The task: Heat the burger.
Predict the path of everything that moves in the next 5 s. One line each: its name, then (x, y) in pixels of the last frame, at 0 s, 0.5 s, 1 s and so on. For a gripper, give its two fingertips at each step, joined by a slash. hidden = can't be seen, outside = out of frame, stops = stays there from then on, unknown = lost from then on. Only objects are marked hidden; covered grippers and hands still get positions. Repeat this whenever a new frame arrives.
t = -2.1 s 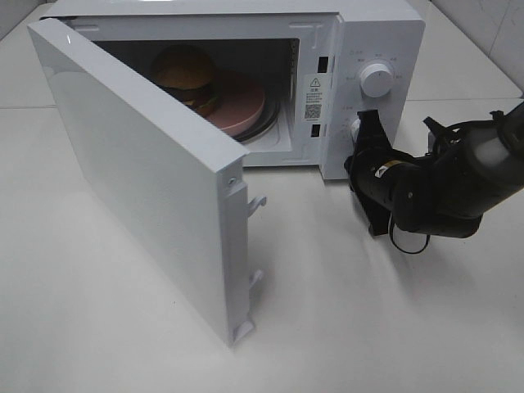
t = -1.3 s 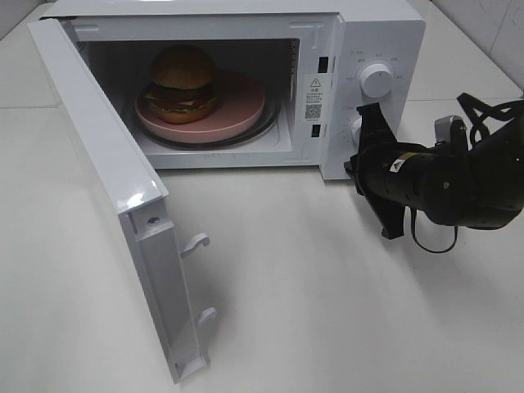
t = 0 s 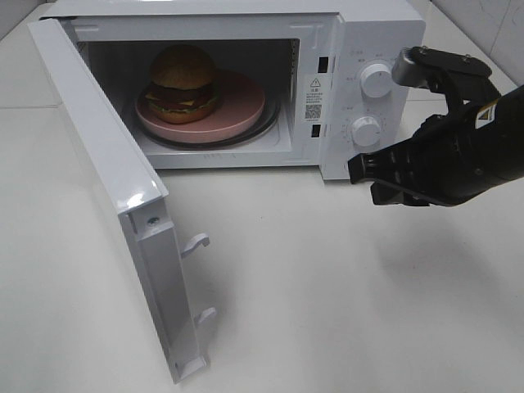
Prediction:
right gripper: (378, 195)/(373, 196) (400, 182)/(395, 188) (401, 184)/(399, 197) (409, 147)/(406, 236) (395, 126)/(394, 208) (331, 105)/(334, 185) (279, 92)/(284, 169) (253, 92)/(258, 165) (241, 94)/(244, 164) (230, 96)/(231, 163) (225, 103)/(225, 157)

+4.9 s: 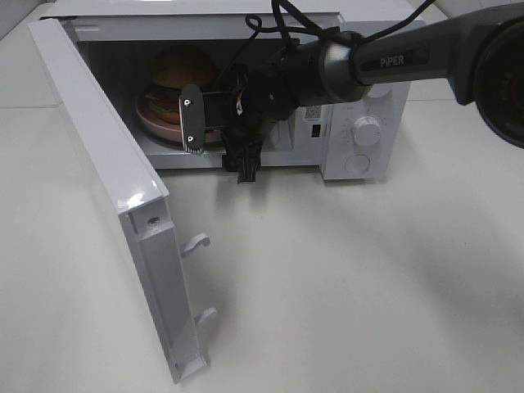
pink plate: (201, 107) (208, 110) (215, 113) (220, 117) (224, 130) (232, 137) (252, 144) (285, 162) (331, 181) (402, 180) (491, 171)
burger: (183, 84) (194, 85) (204, 89) (207, 96) (204, 109) (207, 116) (224, 120) (256, 133) (299, 148) (367, 138) (460, 119)
right gripper: (224, 98)/(224, 161) (228, 123)/(228, 138) (232, 127)/(232, 136) (241, 129)/(241, 138) (254, 139)/(255, 148) (273, 145)/(275, 154) (301, 154)/(304, 163) (340, 176)/(342, 186) (373, 222)/(383, 239) (441, 234)/(451, 256) outside

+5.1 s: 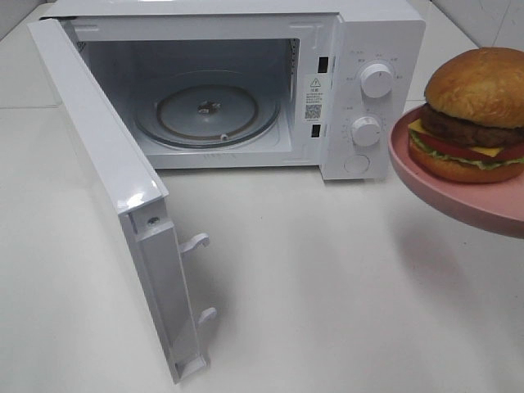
pink plate: (509, 169) (522, 146) (522, 135) hidden hidden hidden hidden hidden hidden hidden hidden
burger: (480, 115) (522, 101) (522, 88) hidden hidden hidden hidden hidden hidden hidden hidden
right gripper: outside outside outside outside outside outside outside (522, 225)/(522, 235) (522, 250)/(522, 260) (522, 274)/(522, 284) (522, 301)/(522, 311)

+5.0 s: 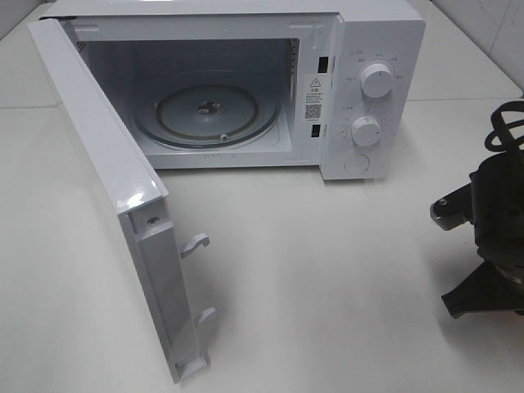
right gripper: (522, 301)/(522, 311) (522, 299)/(522, 316) (522, 282)/(501, 324) outside outside outside outside outside outside outside outside

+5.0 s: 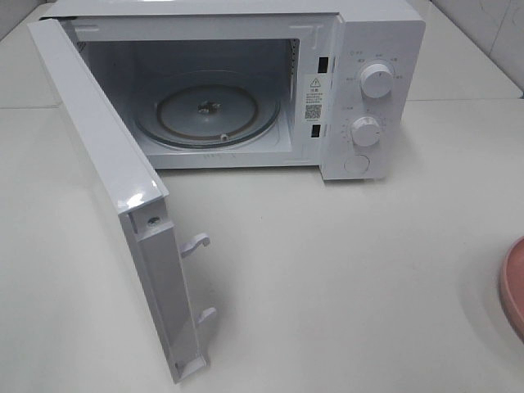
white microwave door: (121, 193) (121, 193) (121, 193) (121, 193) (121, 193) (121, 193) (121, 193) (123, 193) (137, 183) (179, 143) (191, 112)
left gripper: outside outside outside outside outside outside outside outside (70, 116)/(73, 121) (96, 105)/(99, 111) (110, 89)/(113, 94)

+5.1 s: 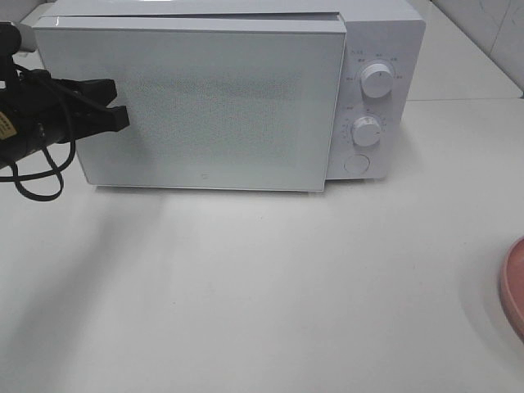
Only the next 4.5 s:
left gripper: (112, 85)/(115, 90) (145, 88)/(148, 93) (200, 86)/(203, 91) (259, 78)/(263, 82) (262, 63)/(263, 97) (213, 88)/(225, 129) (129, 138)/(162, 171) (61, 179)/(111, 205) outside outside

